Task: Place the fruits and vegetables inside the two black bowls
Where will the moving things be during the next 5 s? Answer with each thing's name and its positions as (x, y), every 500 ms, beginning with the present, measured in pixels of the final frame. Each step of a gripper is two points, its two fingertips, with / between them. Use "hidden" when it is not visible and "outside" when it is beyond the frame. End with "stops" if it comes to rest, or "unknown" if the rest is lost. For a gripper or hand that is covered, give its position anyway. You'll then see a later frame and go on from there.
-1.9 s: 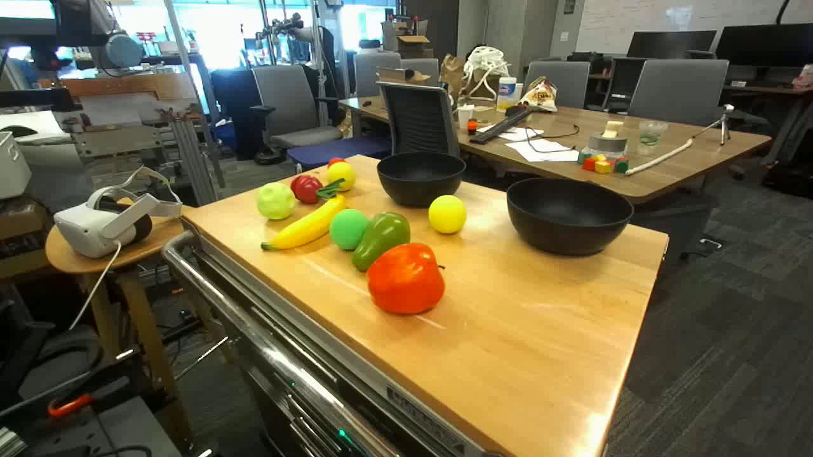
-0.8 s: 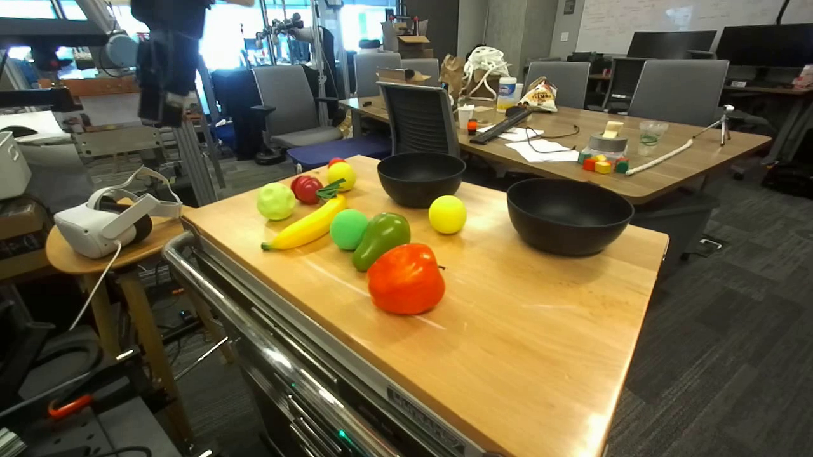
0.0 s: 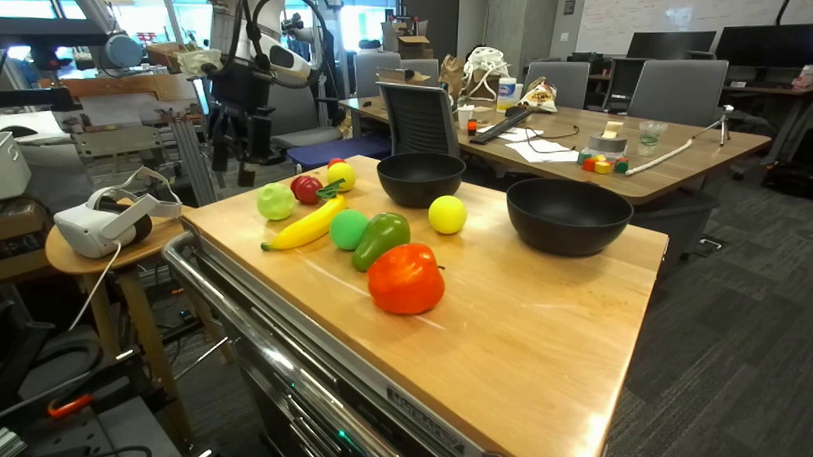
light green apple: (276, 201) (276, 201) (276, 201) (279, 202) (282, 203) (281, 201) (281, 198) (264, 201) (266, 202) (298, 147) (352, 118)
gripper: (247, 186)/(222, 173) (269, 158)/(244, 151) (274, 167)/(250, 159) (288, 197)/(265, 188) (291, 208)/(278, 203) (294, 208)/(283, 203) (295, 186)/(272, 174) (290, 204)/(268, 190) (283, 218)/(271, 209) (305, 180)/(301, 178) (378, 105)/(376, 106)

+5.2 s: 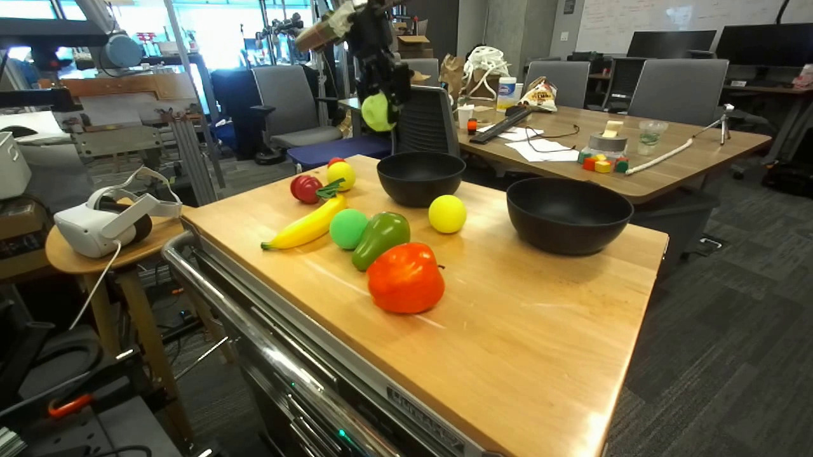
light green apple: (379, 112) (402, 149) (416, 179) (414, 181) (409, 178) stops
gripper: (397, 127)/(395, 128) (418, 166)/(416, 166) (424, 154)/(409, 153) (388, 112)/(363, 111) (342, 91)/(309, 95) (348, 73)/(308, 77) (345, 81)/(306, 83) (333, 130)/(297, 123) (339, 156)/(303, 153) (336, 165)/(301, 165) (351, 166)/(320, 167)

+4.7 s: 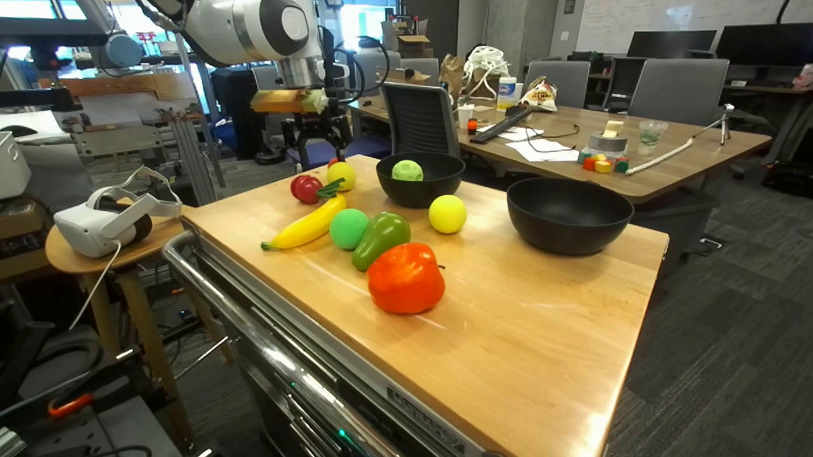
small red strawberry: (335, 166) (336, 166) (346, 167) (343, 169) (342, 170) (342, 170) (343, 167) (345, 164) (359, 147) (397, 122) (409, 151)
gripper: (342, 166)/(308, 167) (356, 165)/(326, 166) (362, 173)/(344, 173) (362, 171)/(357, 171) (375, 158)/(351, 157) (369, 164)/(338, 161) (360, 174)/(329, 170) (352, 183)/(332, 180) (367, 156)/(349, 155) (417, 130)/(398, 133) (427, 163)/(405, 165)

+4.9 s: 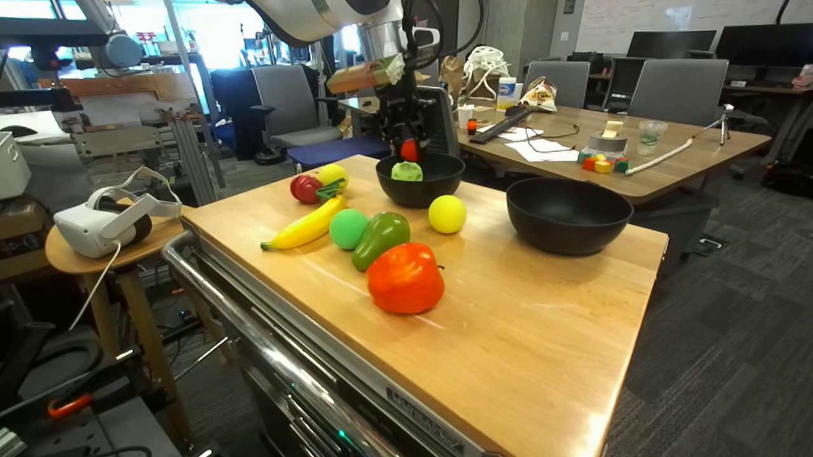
yellow lemon: (330, 178) (330, 178) (330, 178) (330, 178) (331, 178) (334, 179) (343, 175) (358, 144) (393, 117) (414, 149) (433, 173)
gripper: (424, 161)/(405, 163) (430, 137)/(395, 141) (383, 106)/(349, 102) (339, 138)/(308, 133) (336, 163)/(307, 161) (354, 176)/(326, 176) (360, 190)/(342, 190) (374, 145)/(359, 148) (415, 119)/(399, 126) (428, 148)/(408, 153) (408, 145)/(382, 137)

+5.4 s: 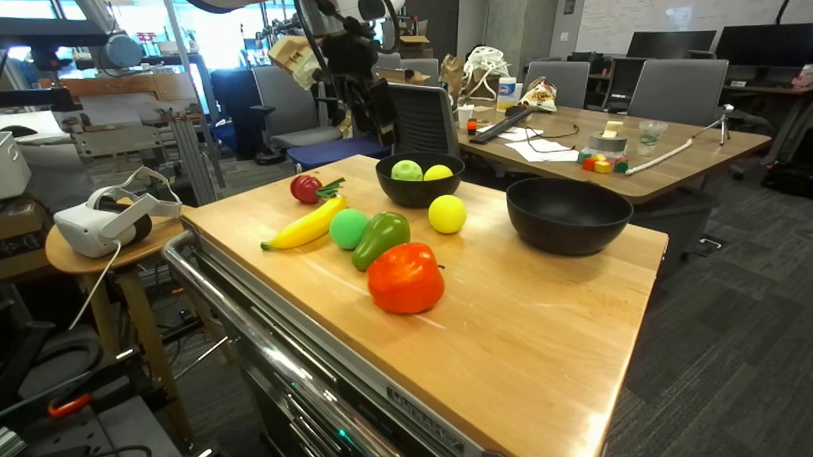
dark green avocado: (381, 240) (381, 240) (381, 240) (381, 240) (381, 240) (378, 240) (372, 242) (382, 235) (438, 158) (526, 114) (574, 154)
red bell pepper: (406, 278) (406, 278) (406, 278) (406, 278) (406, 278) (406, 278) (406, 278) (398, 288) (393, 295) stops
green ball: (349, 228) (349, 228) (349, 228) (349, 228) (349, 228) (348, 229) (335, 235) stops
gripper: (388, 145)/(365, 131) (375, 140)/(346, 126) (374, 129)/(342, 118) (381, 165)/(345, 156) (402, 199)/(363, 184) (409, 222)/(368, 206) (406, 260)/(366, 238) (403, 267)/(375, 249) (466, 163)/(429, 160) (561, 99)/(518, 104) (619, 162)/(575, 159)

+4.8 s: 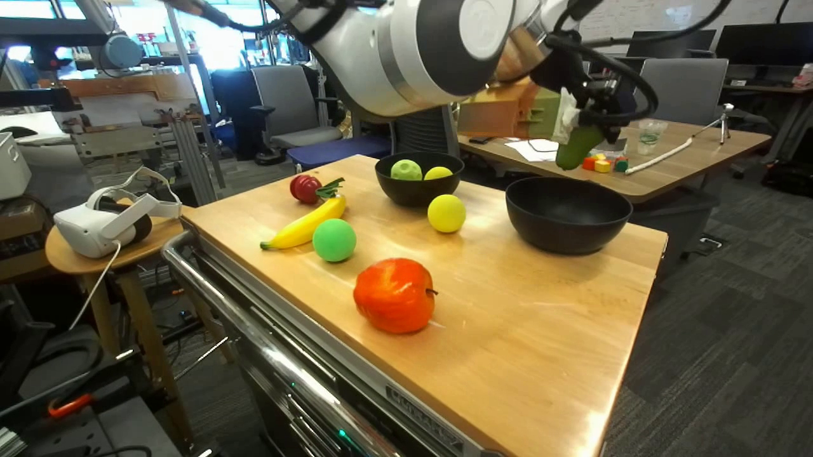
dark green avocado: (581, 142) (564, 171) (555, 196) (545, 202) stops
red bell pepper: (394, 294) (394, 294) (394, 294) (394, 294) (394, 294) (394, 294) (394, 294) (387, 295) (375, 296) stops
gripper: (612, 140)/(566, 140) (603, 175)/(564, 168) (580, 201)/(536, 190) (585, 140)/(533, 141) (509, 168)/(459, 163) (473, 201)/(429, 190) (455, 277)/(428, 241) (433, 325)/(423, 275) (403, 340)/(398, 290) (374, 341)/(369, 290) (364, 327)/(361, 286)

